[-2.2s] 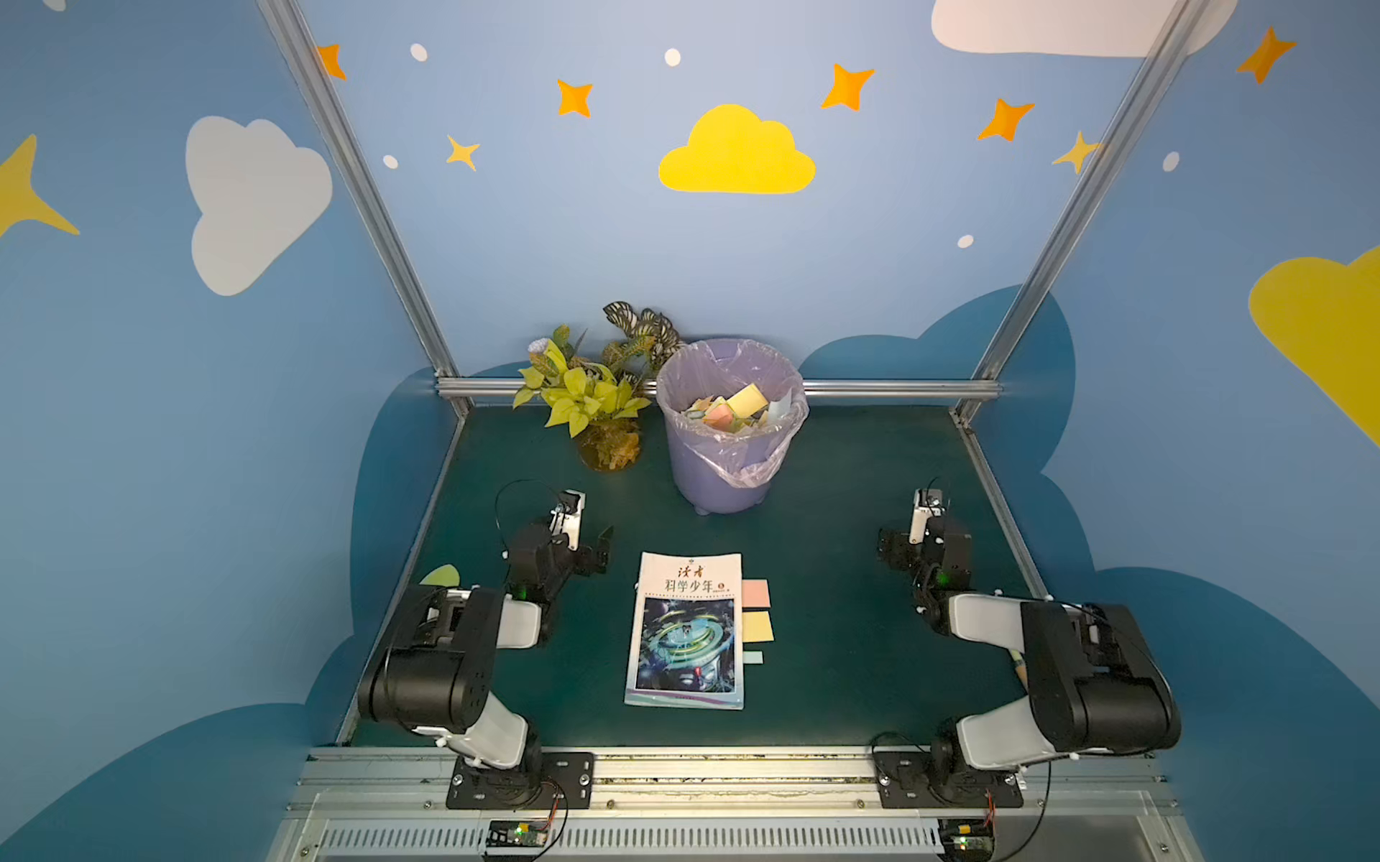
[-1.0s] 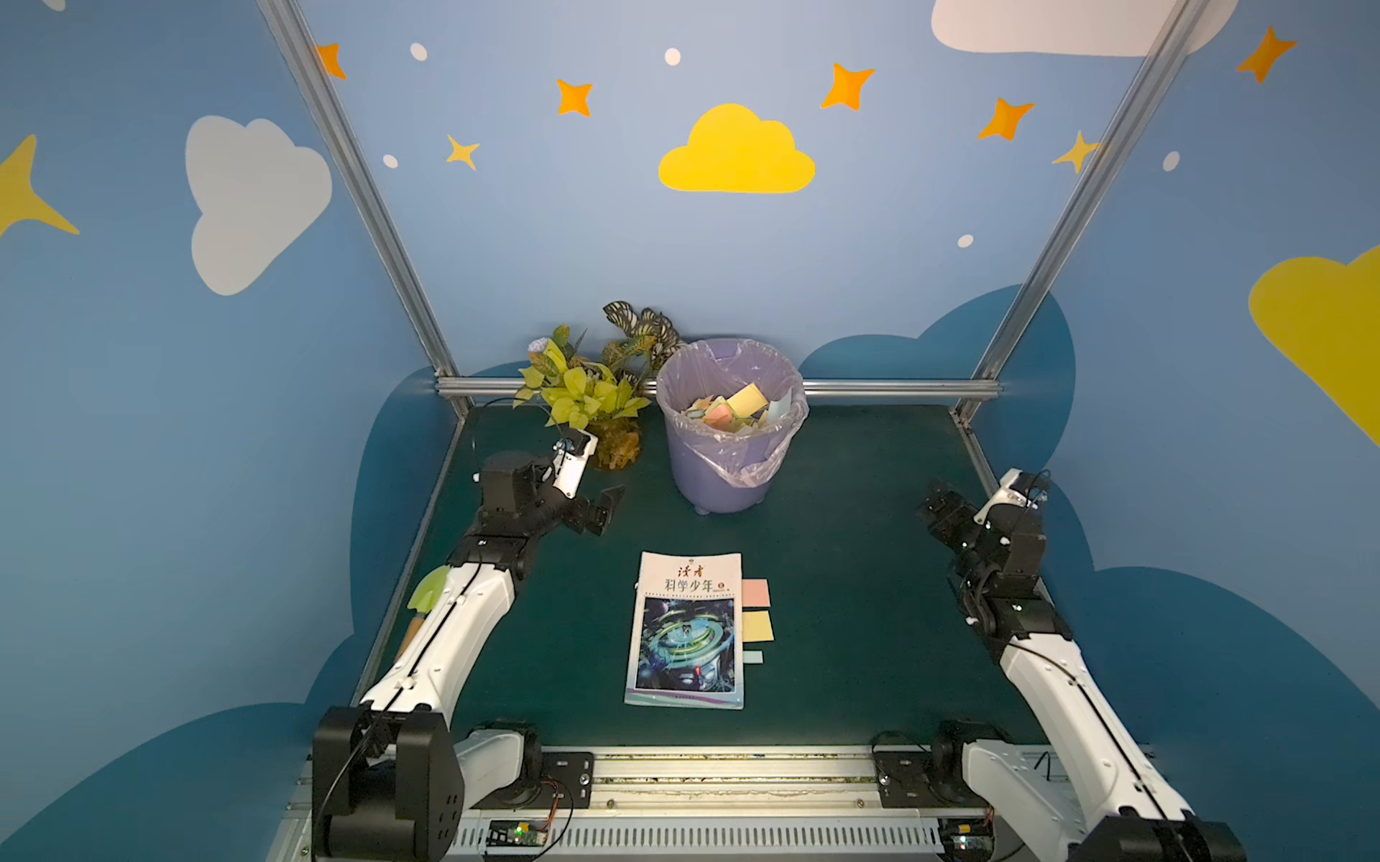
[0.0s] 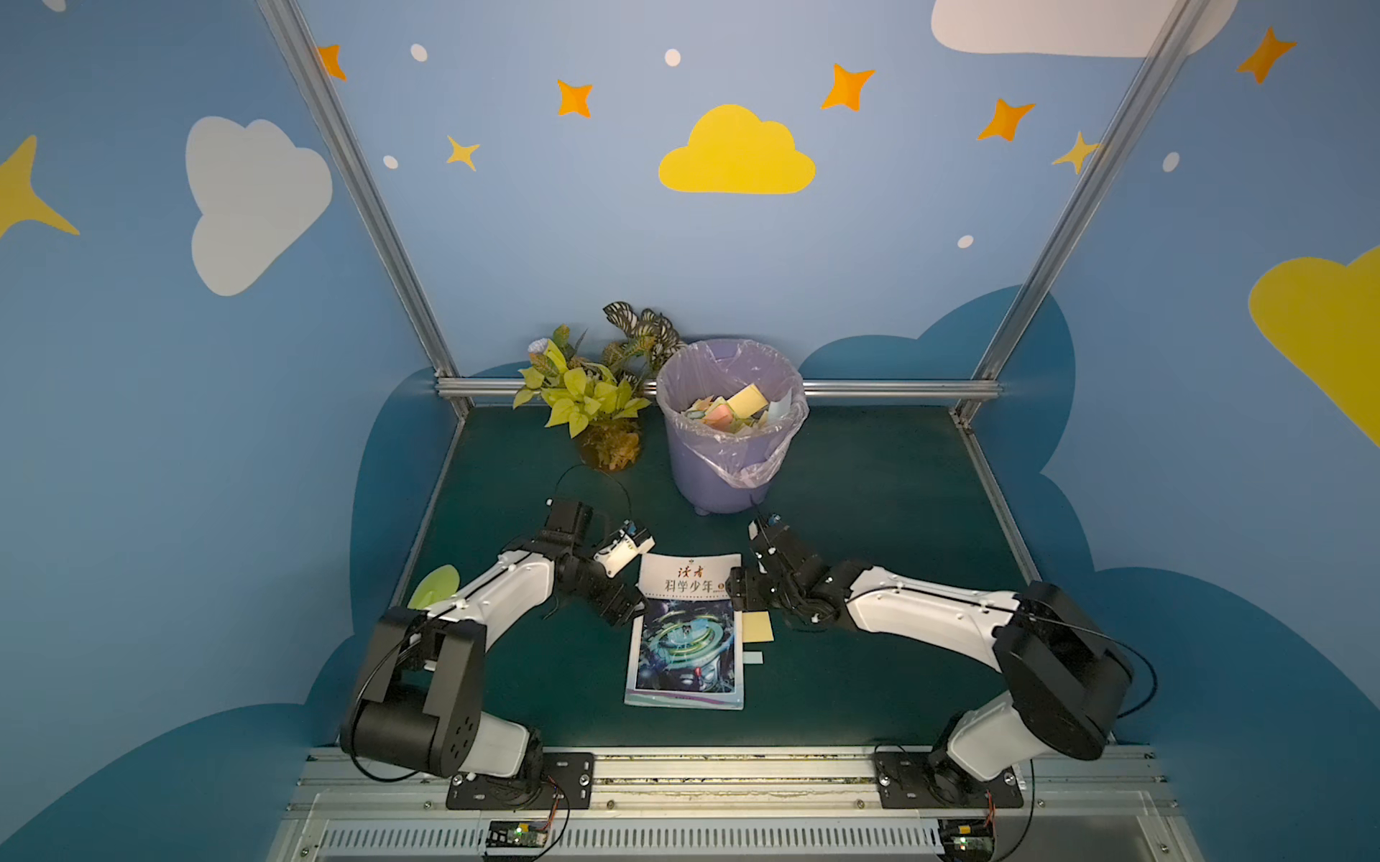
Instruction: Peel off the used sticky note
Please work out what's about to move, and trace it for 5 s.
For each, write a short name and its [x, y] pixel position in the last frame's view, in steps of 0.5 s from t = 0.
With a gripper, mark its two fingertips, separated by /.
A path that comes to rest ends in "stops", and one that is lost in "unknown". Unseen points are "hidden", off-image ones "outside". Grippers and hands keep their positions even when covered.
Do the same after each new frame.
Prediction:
magazine: [686, 631] [686, 631] [686, 631] [685, 631] [683, 631] [684, 630] [696, 630] [733, 633] [748, 635] [726, 633] [710, 630]
yellow sticky note: [753, 627] [753, 627] [753, 627] [751, 628] [750, 629] [752, 629] [763, 631] [802, 637] [817, 637] [793, 630] [781, 627]
small blue sticky note: [753, 657] [753, 657] [753, 657] [750, 658] [748, 659] [751, 659] [763, 661] [803, 667] [818, 668] [793, 662] [781, 659]
left gripper: [643, 608]/[634, 621] [640, 612]/[632, 623] [640, 614]/[632, 624] [640, 615]/[632, 625] [640, 616]/[632, 625] [641, 618]/[633, 627] [645, 621]/[636, 630] [650, 622]/[642, 631] [643, 613]/[635, 623] [629, 597]/[621, 606] [607, 576]/[599, 586]
right gripper: [729, 573]/[731, 601] [712, 586]/[718, 608] [706, 589]/[715, 609] [698, 598]/[706, 614] [689, 608]/[697, 619] [696, 612]/[702, 620] [716, 612]/[720, 618] [753, 611]/[757, 618] [753, 611]/[757, 617] [703, 611]/[708, 618] [652, 613]/[658, 620]

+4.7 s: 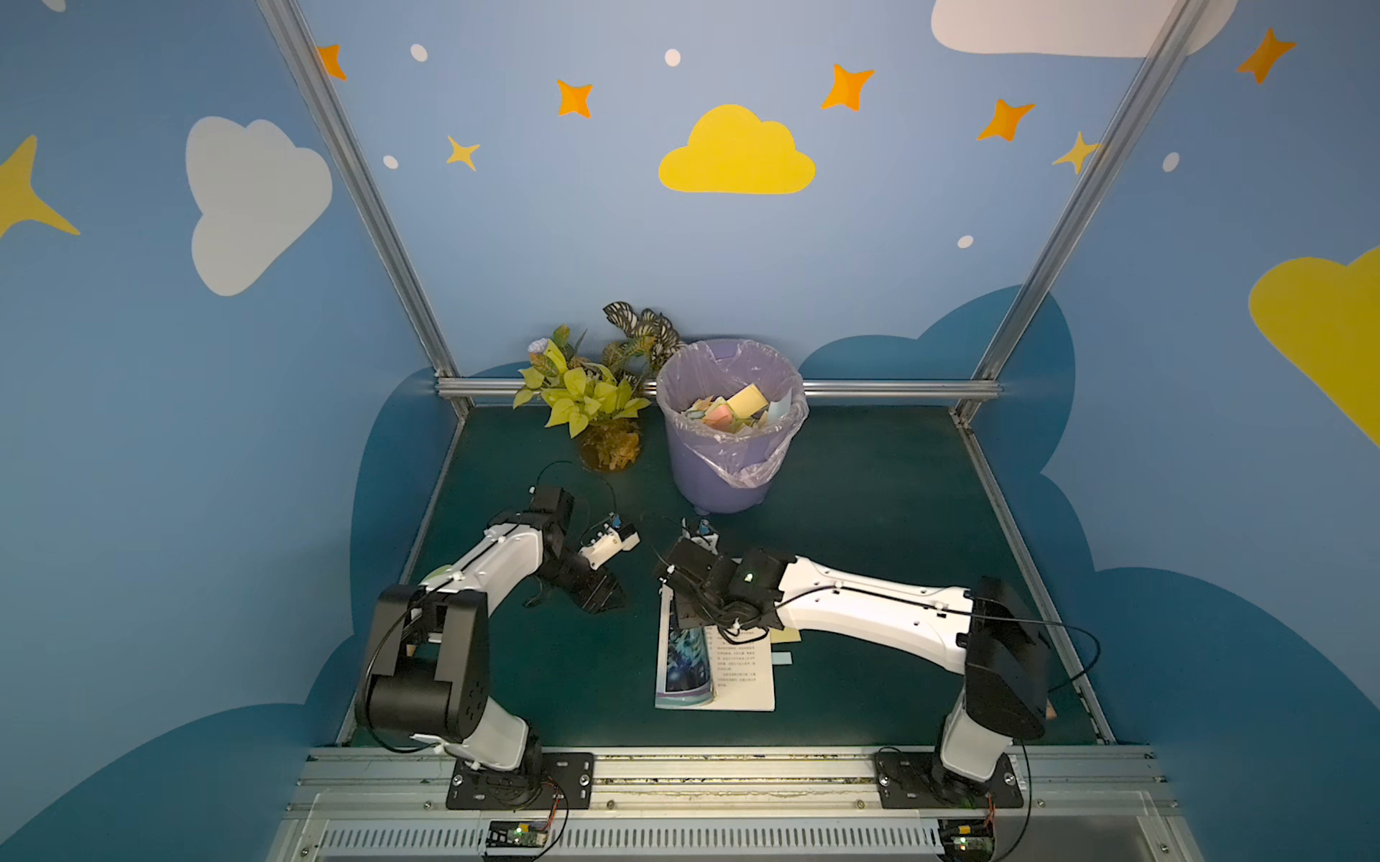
magazine: [714, 631] [707, 629] [668, 631] stops
left gripper: [625, 597]/[617, 608] [591, 558]/[584, 567] [578, 545]/[572, 553] [644, 600]/[639, 604] [625, 611]/[618, 615] [594, 597]/[588, 601] [673, 591]/[667, 597] [711, 597]/[705, 602] stops
right gripper: [675, 610]/[681, 616] [632, 616]/[638, 623] [581, 616]/[586, 636] [668, 580]/[678, 606] [781, 554]/[779, 582] [791, 550]/[785, 580] [789, 552]/[783, 580] [785, 563]/[781, 581] [780, 573]/[779, 583] stops

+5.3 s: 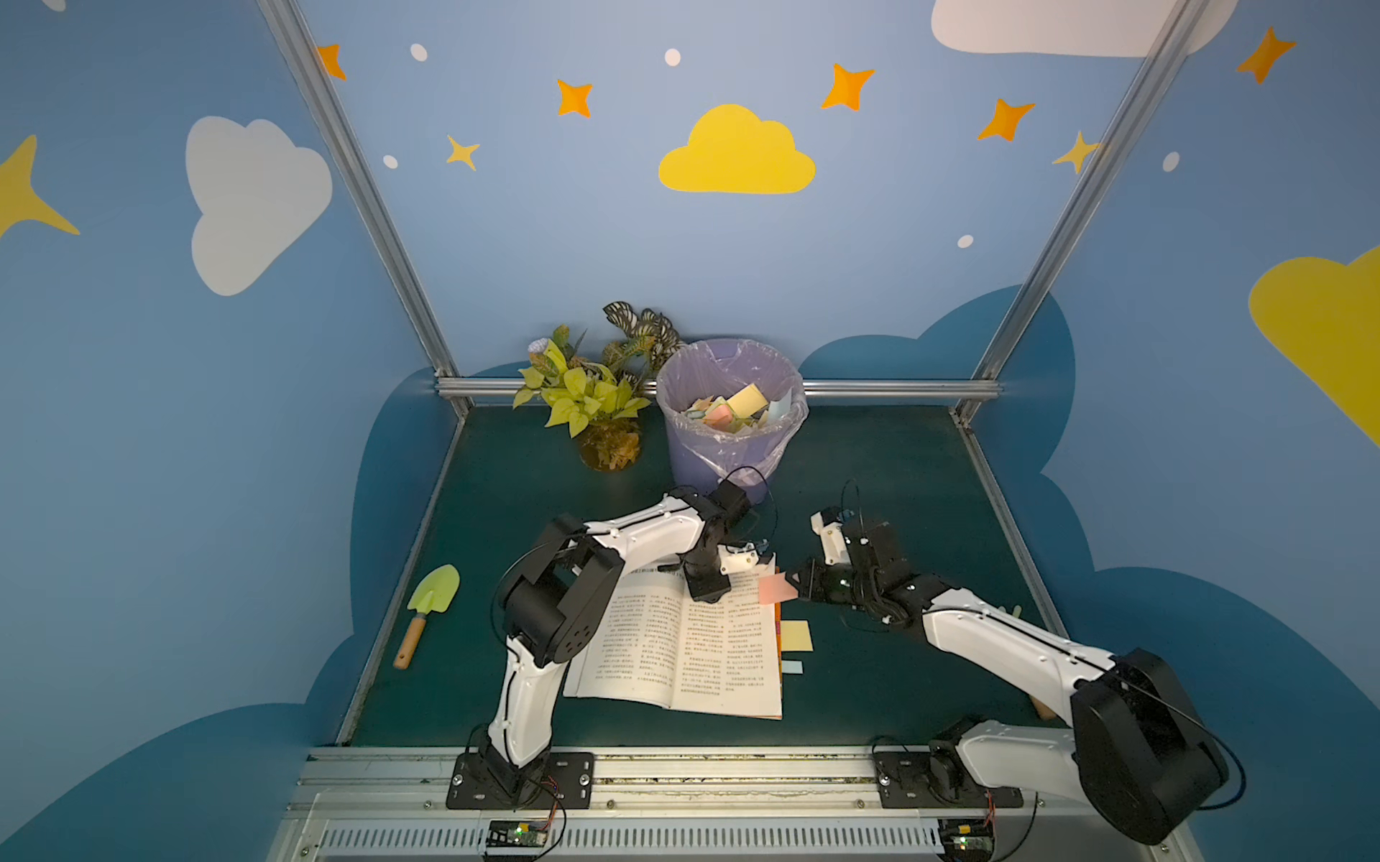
pink sticky note: [776, 588] [778, 597] [805, 580] [831, 564] [806, 478] [761, 384] hidden hidden hidden hidden hidden
left gripper: [716, 597]/[709, 601] [709, 597]/[703, 601] [686, 585]/[680, 590] [662, 573]/[658, 580] stops
right gripper: [785, 575]/[785, 582] [783, 580]/[785, 586] [809, 564]/[811, 570] [836, 548]/[838, 555] [809, 464]/[812, 470] [759, 371]/[761, 377] [742, 380]/[744, 386] [730, 385]/[733, 393] [716, 392]/[723, 412] [721, 392]/[730, 421] [739, 401]/[747, 434]

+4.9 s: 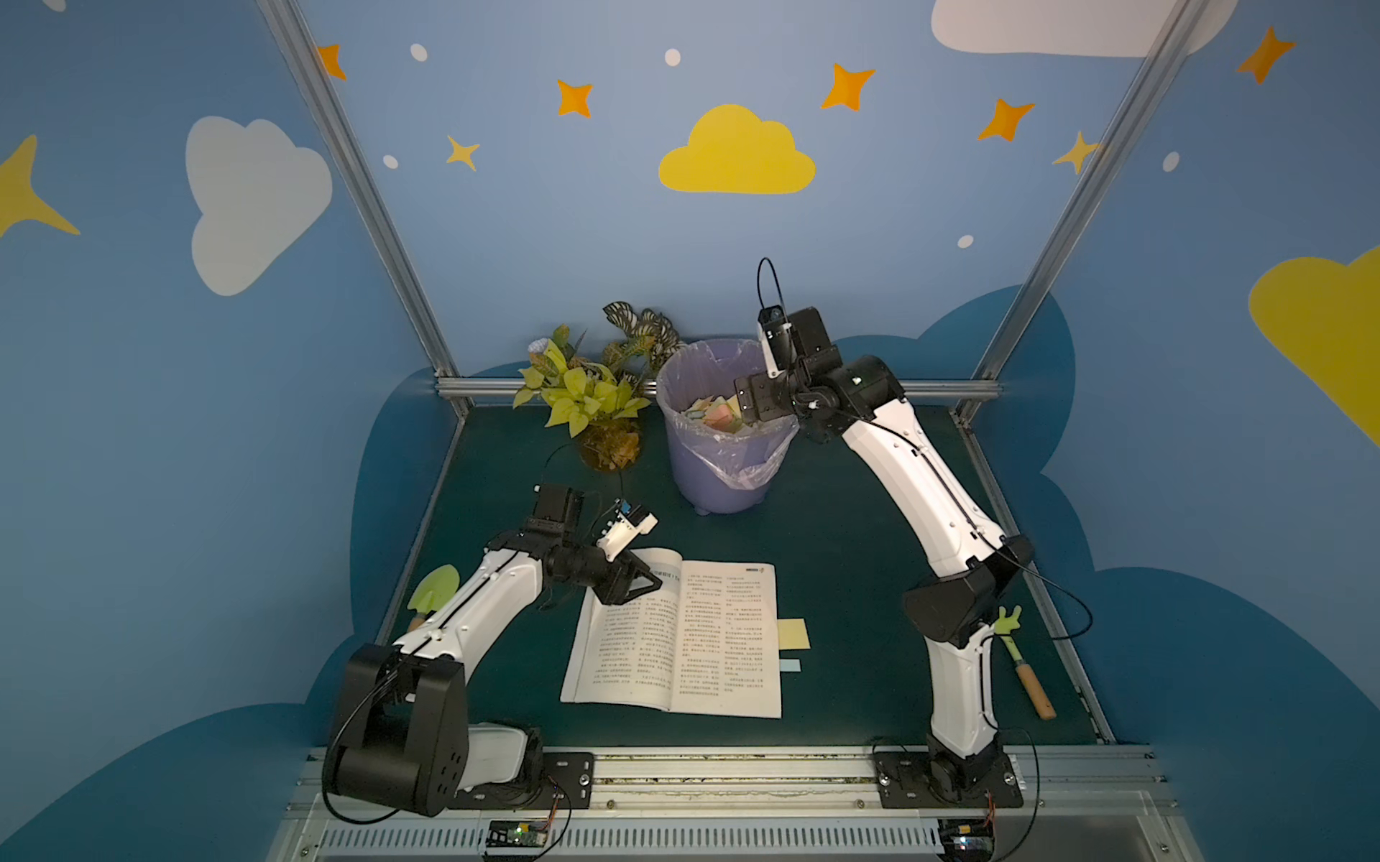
left gripper: [662, 580]/[658, 586] [640, 593]/[634, 599] [627, 621]/[621, 625] [627, 623]/[621, 627] [627, 623]/[621, 627] [627, 623]/[621, 627] [627, 623]/[621, 627] [627, 624]/[620, 628] [616, 609]/[610, 614] [596, 571]/[589, 577] [612, 593]/[605, 599]
right gripper: [737, 386]/[746, 418] [744, 463]/[753, 500] [763, 590]/[772, 623] [740, 623]/[755, 644] [730, 625]/[747, 646] [725, 625]/[741, 646] [725, 627]/[735, 640] [713, 624]/[717, 631] [662, 616]/[666, 622] [597, 619]/[604, 630] [647, 633]/[665, 657]

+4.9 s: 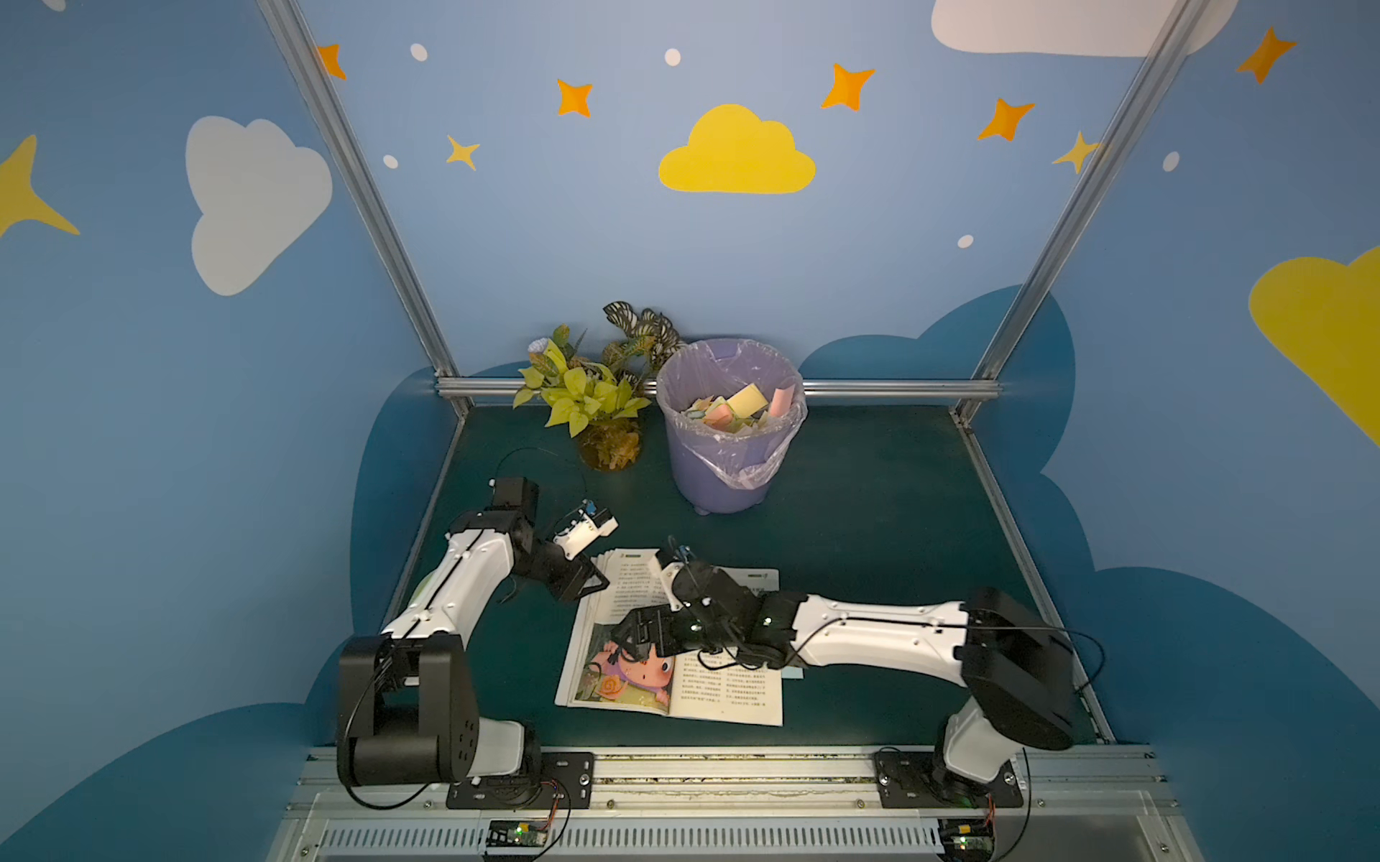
left gripper: [610, 582]/[604, 588] [617, 623]/[610, 627] [617, 623]/[610, 627] [617, 623]/[610, 627] [617, 623]/[610, 627] [617, 623]/[610, 627] [617, 623]/[610, 627] [615, 623]/[609, 627] [615, 622]/[608, 627] [615, 621]/[608, 625] [599, 567]/[595, 573]
right gripper: [612, 634]/[630, 657] [744, 631]/[761, 657] [744, 631]/[761, 657] [732, 634]/[752, 657] [712, 636]/[731, 656] [734, 628]/[753, 654] [746, 629]/[764, 656] [729, 631]/[749, 655] [701, 629]/[718, 645] [658, 623]/[664, 629] [587, 629]/[606, 646]

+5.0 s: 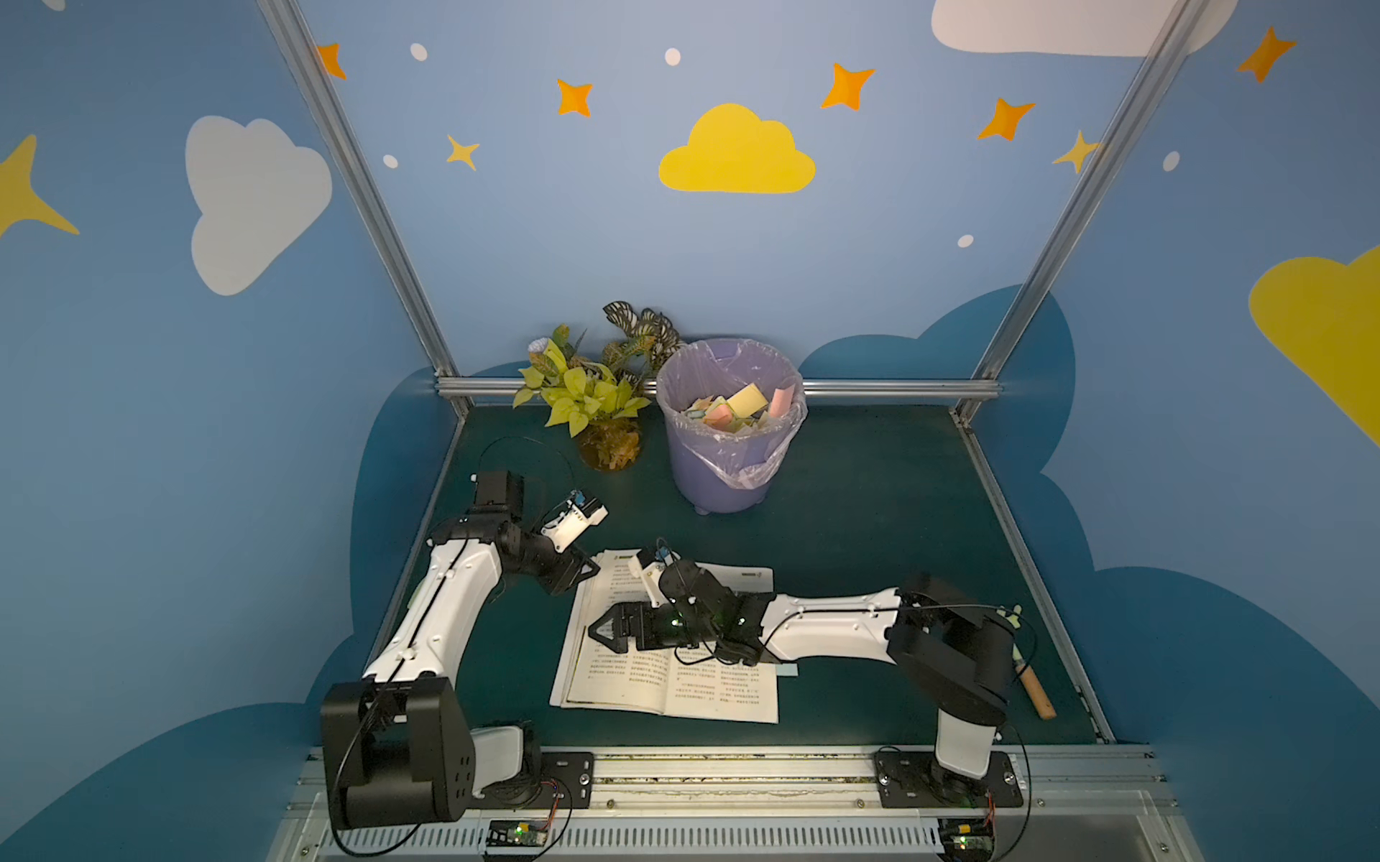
yellow sticky note: hidden hidden [781, 638] [781, 638] [780, 638] [779, 636] [778, 635] [776, 636] [781, 640] [798, 591] [798, 509]
left gripper: [599, 567]/[595, 573] [630, 584]/[625, 590] [684, 615]/[678, 620] [727, 625]/[721, 631] [747, 612]/[740, 617] [750, 603]/[743, 607] [750, 601]/[744, 606] [750, 601]/[744, 606] [744, 596]/[738, 600] [707, 577]/[701, 583] [664, 588]/[658, 595]
right gripper: [586, 629]/[606, 646] [615, 640]/[640, 662] [771, 618]/[785, 647] [790, 623]/[801, 647] [786, 625]/[796, 641] [781, 625]/[787, 633] [781, 624]/[785, 631] [781, 625]/[785, 631] [788, 628]/[792, 634] [809, 581]/[813, 588] [809, 500]/[813, 506]

